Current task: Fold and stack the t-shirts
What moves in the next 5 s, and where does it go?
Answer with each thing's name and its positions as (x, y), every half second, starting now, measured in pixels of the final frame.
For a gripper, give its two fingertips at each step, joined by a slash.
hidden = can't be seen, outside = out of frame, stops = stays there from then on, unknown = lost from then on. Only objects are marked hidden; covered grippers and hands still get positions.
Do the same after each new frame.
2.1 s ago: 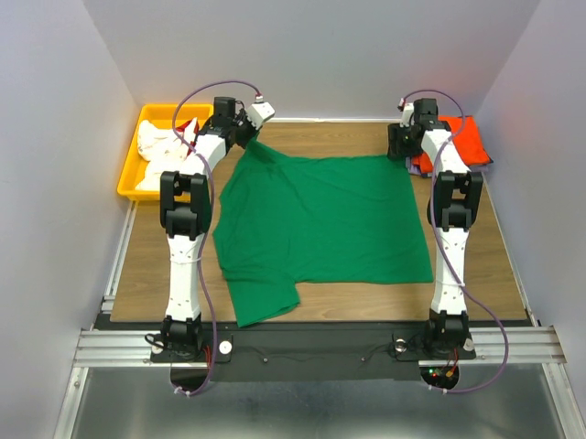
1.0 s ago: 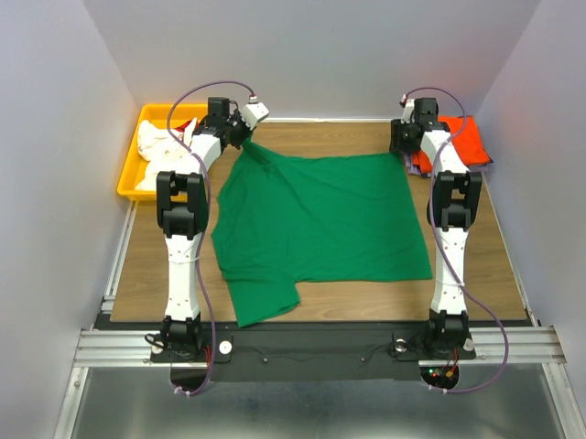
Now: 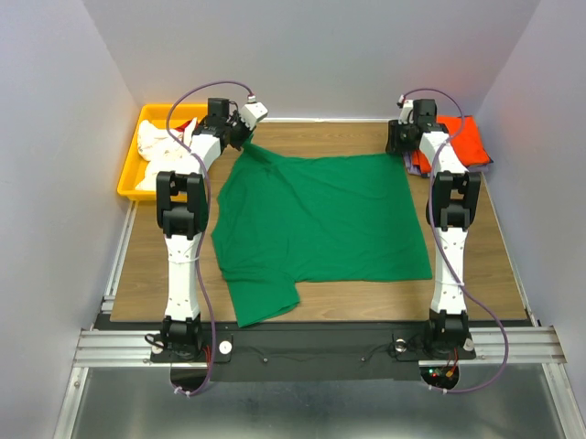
green t-shirt: (312, 225) (312, 225) (312, 225) (312, 225) (312, 223) (311, 236) (310, 241) stops
robot's left gripper: (247, 138)/(247, 138) (247, 138)/(247, 138) (247, 138)/(247, 138) (247, 139)/(247, 139) (239, 145)/(239, 145) (253, 213)/(253, 213) (244, 228)/(249, 234) (262, 194)/(270, 201) (274, 200)/(281, 206) (272, 200)/(279, 206) (278, 205)/(279, 205)
robot's right gripper: (386, 150)/(396, 149) (387, 151)/(401, 150) (392, 153)/(402, 153) (398, 153)/(398, 153) (401, 146)/(401, 146) (405, 180)/(405, 180) (398, 196)/(411, 190) (398, 175)/(407, 172) (394, 184)/(402, 182) stops

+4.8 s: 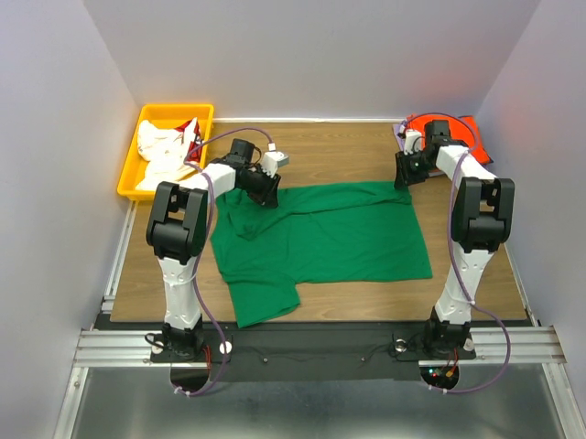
robot's left gripper: (274, 202)/(278, 205) (288, 217)/(288, 218) (271, 215)/(276, 221) (243, 222)/(249, 227) (230, 214)/(236, 218) (225, 165)/(237, 170) (226, 178)/(237, 181) (228, 178)/(236, 180) (229, 178)/(236, 180) stops
robot's right gripper: (395, 187)/(401, 185) (396, 188)/(401, 187) (396, 189)/(402, 188) (400, 199)/(405, 197) (405, 212)/(412, 210) (408, 188)/(421, 186) (409, 193)/(420, 192) (410, 193)/(418, 193) (411, 195)/(416, 195) (411, 197)/(411, 197) (411, 197)/(411, 197)

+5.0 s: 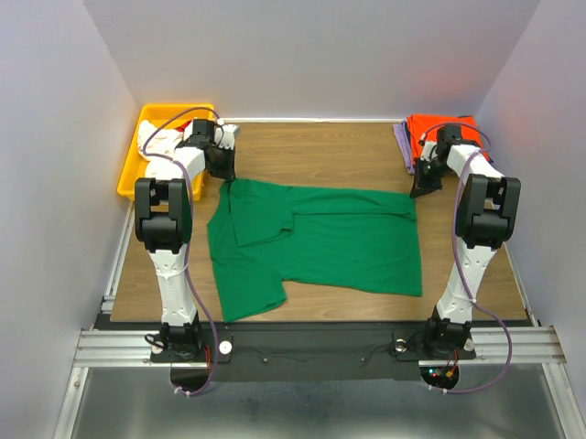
robot's left gripper: (234, 178)/(234, 178) (225, 175)/(225, 175) (220, 165)/(229, 168) (253, 212)/(258, 218) (242, 227)/(249, 234) (232, 232)/(241, 233) (240, 239)/(246, 238) (242, 238)/(244, 237) (244, 237)/(244, 237) (240, 235)/(240, 235) (232, 228)/(232, 228)
robot's right gripper: (412, 197)/(412, 197) (414, 187)/(414, 187) (411, 177)/(425, 177) (416, 201)/(423, 199) (405, 215)/(411, 210) (410, 206)/(419, 199) (406, 206)/(414, 199) (406, 206)/(414, 198) (407, 206)/(414, 199) (410, 208)/(410, 208) (411, 207)/(411, 207)

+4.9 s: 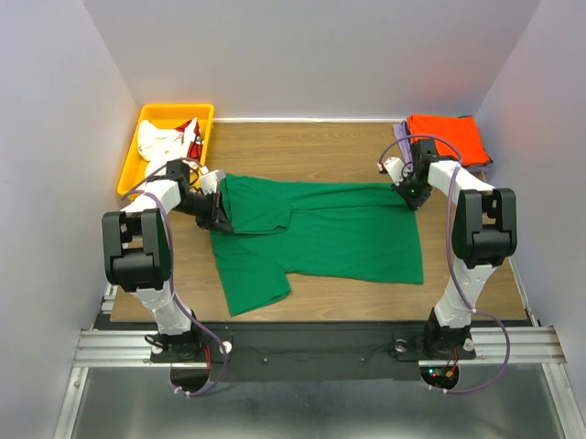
green t-shirt: (308, 236) (308, 237) (308, 237) (308, 237) (308, 236) (309, 228) (309, 224) stops
robot's left gripper: (233, 230)/(233, 230) (226, 222)/(226, 222) (217, 226)/(224, 225) (229, 173)/(235, 175) (235, 181)/(237, 182) (223, 175)/(223, 175) (218, 146)/(233, 152) (218, 230)/(223, 239) (214, 241)/(218, 252) (218, 241)/(222, 252) (230, 247)/(232, 258)
robot's right gripper: (411, 208)/(411, 208) (413, 201)/(413, 201) (407, 220)/(415, 210) (395, 185)/(399, 182) (396, 191)/(399, 190) (398, 179)/(402, 178) (387, 169)/(410, 157) (409, 250)/(417, 241) (417, 269)/(423, 259) (418, 268)/(422, 260) (421, 263)/(421, 263)

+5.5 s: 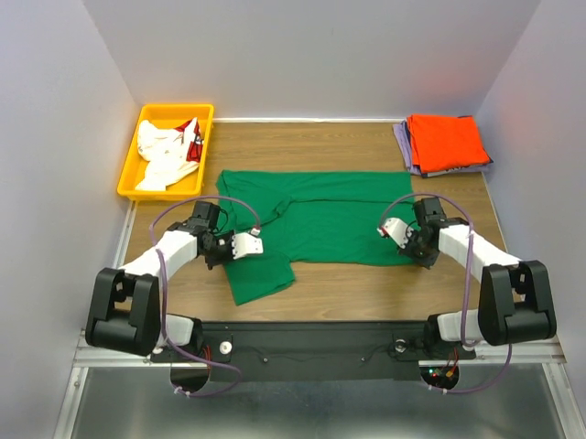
green t-shirt: (309, 223) (305, 228) (307, 217) (307, 211) (307, 210) (307, 207) (307, 207) stops
robot's left gripper: (227, 259)/(227, 259) (223, 263)/(223, 263) (223, 233)/(223, 233) (225, 215)/(225, 215) (226, 209)/(226, 209) (227, 209)/(227, 209) (217, 197)/(222, 203) (241, 237)/(244, 246) (246, 240)/(249, 249) (249, 223)/(249, 223) (251, 176)/(251, 176)
robot's right gripper: (421, 263)/(421, 263) (425, 260)/(425, 260) (421, 225)/(421, 225) (414, 216)/(414, 216) (413, 212)/(413, 212) (411, 206)/(411, 206) (409, 195)/(415, 188) (401, 209)/(405, 206) (397, 214)/(401, 211) (399, 212)/(402, 210) (397, 201)/(404, 196)

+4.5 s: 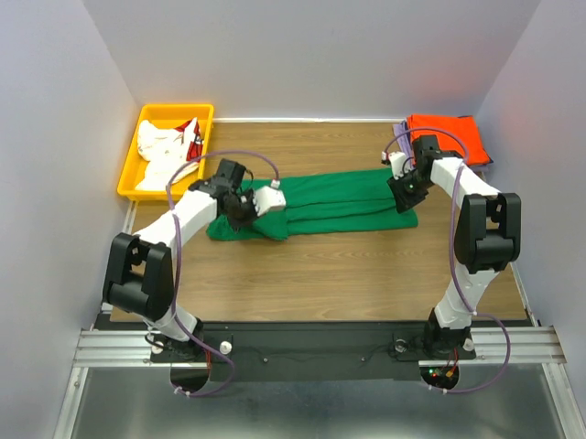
robot's left gripper: (249, 223)/(249, 223) (251, 176)/(251, 176) (253, 185)/(253, 185) (254, 211)/(257, 220) (269, 188)/(277, 199) (278, 199)/(284, 202) (282, 192)/(284, 193) (285, 200)/(285, 201) (284, 195)/(294, 207) (253, 198)/(257, 204) (248, 212)/(254, 221)
robot's right gripper: (399, 212)/(402, 210) (397, 201)/(404, 196) (396, 202)/(403, 198) stops

